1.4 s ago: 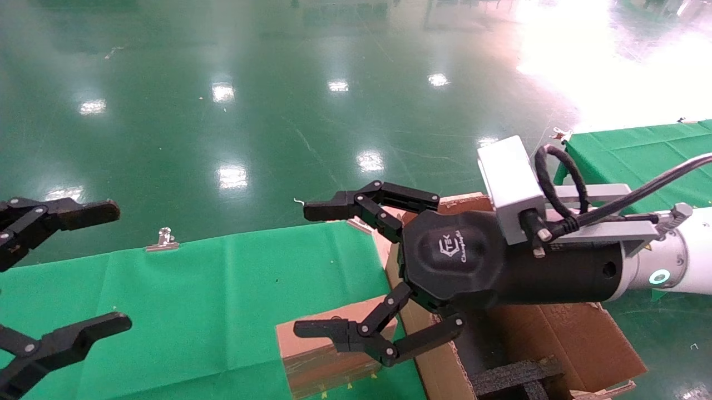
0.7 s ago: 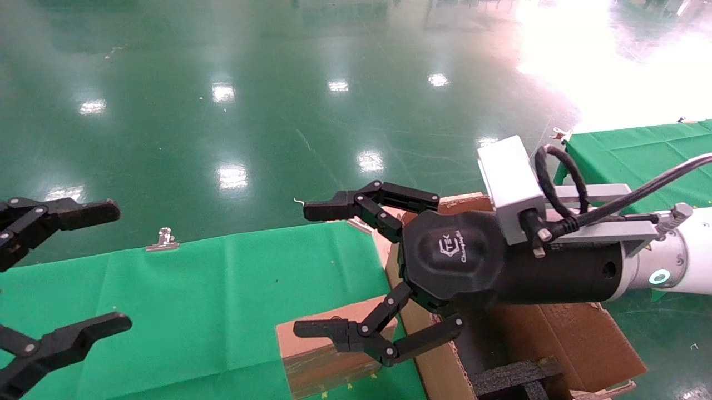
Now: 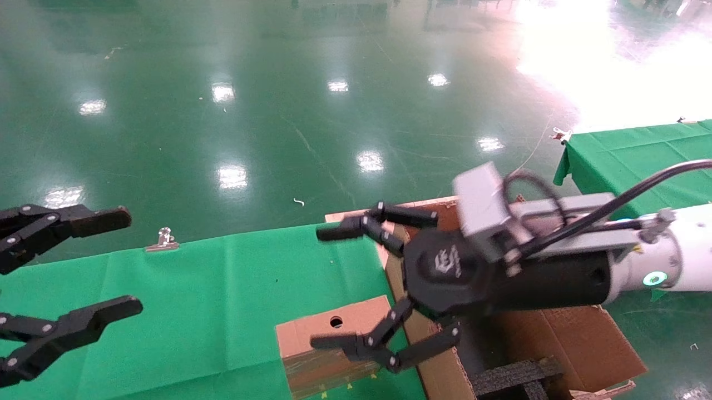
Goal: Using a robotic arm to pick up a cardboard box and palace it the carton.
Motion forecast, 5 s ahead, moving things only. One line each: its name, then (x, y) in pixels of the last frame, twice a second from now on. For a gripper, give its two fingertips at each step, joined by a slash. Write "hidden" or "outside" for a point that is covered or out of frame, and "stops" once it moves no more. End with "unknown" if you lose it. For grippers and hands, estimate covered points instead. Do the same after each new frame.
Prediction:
small cardboard box with hole: (336, 347) (336, 347) (336, 347) (336, 347) (336, 347) (337, 347) (328, 320) (345, 159) (477, 189) (533, 232) (538, 247)
robot's left gripper: (36, 330)/(29, 238) (51, 303)/(46, 253) (55, 282)/(54, 269) (55, 278)/(55, 272) (55, 289)/(52, 263) (45, 315)/(39, 245) (30, 337)/(23, 234) (26, 342)/(18, 232) stops
robot's right gripper: (321, 338)/(323, 256) (346, 356)/(338, 292) (368, 356)/(350, 304) (375, 346)/(354, 298) (372, 346)/(353, 302) (366, 341)/(354, 313) (354, 292)/(348, 274) (385, 169)/(383, 150) (502, 178)/(502, 161) (565, 232)/(567, 216) (564, 242)/(570, 228)

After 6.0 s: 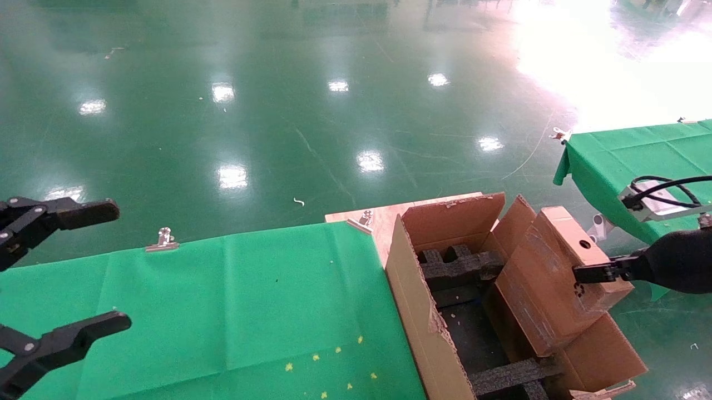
small cardboard box with hole: (561, 281) (555, 283) (546, 287) (536, 293) (530, 301) (528, 310) (525, 319) (524, 320) (515, 316) (508, 322) (507, 324)
robot's right gripper: (576, 269)/(589, 265) (573, 270)/(586, 266) (563, 273)/(574, 270) (546, 280)/(556, 276) (537, 295)/(547, 292) (530, 315)/(539, 312) (527, 330)/(536, 327) (526, 332)/(535, 329) (523, 323)/(540, 317) (501, 271)/(530, 262) (442, 196)/(477, 184)

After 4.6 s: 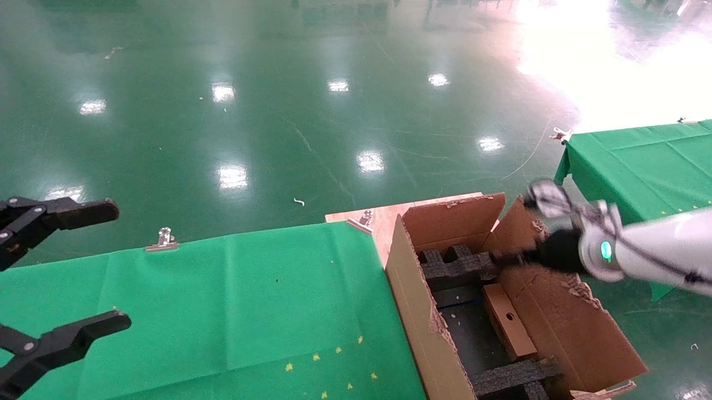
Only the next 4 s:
robot's right gripper: (490, 252)/(522, 242) (432, 189)/(467, 177) (412, 188)/(447, 175) (373, 220)/(403, 197) (334, 254)/(358, 216) (307, 287)/(322, 225) (305, 314)/(311, 222) stops

